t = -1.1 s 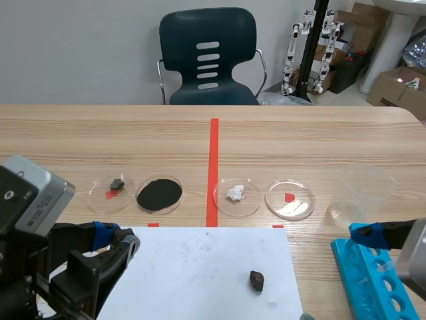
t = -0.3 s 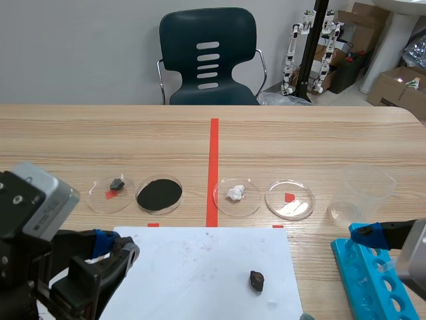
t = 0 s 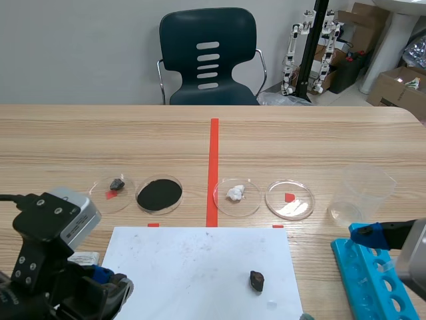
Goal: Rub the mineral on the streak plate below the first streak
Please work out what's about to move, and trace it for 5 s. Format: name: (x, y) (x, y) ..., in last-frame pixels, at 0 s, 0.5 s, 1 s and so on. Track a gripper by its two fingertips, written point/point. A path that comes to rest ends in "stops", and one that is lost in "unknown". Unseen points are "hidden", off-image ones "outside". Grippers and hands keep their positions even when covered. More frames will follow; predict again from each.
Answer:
dark mineral sample: (119, 281) (73, 295) (53, 301) (50, 299) (48, 299) (45, 301) (55, 301) (71, 298) (46, 302) (47, 301) (37, 304)
left gripper: (113, 275)/(128, 285) (70, 289)/(79, 301) (51, 295)/(57, 307) (48, 292)/(53, 305) (46, 292)/(51, 304) (43, 294)/(48, 306) (52, 294)/(59, 306) (68, 291)/(78, 303) (44, 296)/(49, 308) (45, 294)/(50, 306) (36, 297)/(41, 310)

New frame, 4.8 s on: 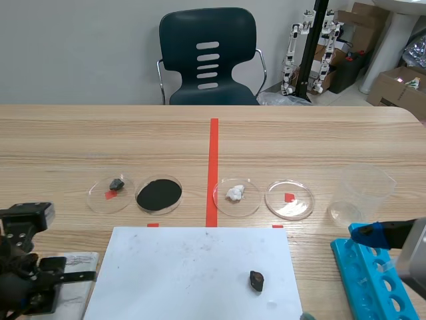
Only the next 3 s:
dark mineral sample: (48, 302) (17, 308) hidden (88, 212) (91, 213) stops
left gripper: (46, 295)/(51, 307) (15, 301)/(19, 314) outside (83, 205)/(100, 215) (87, 205)/(103, 216) stops

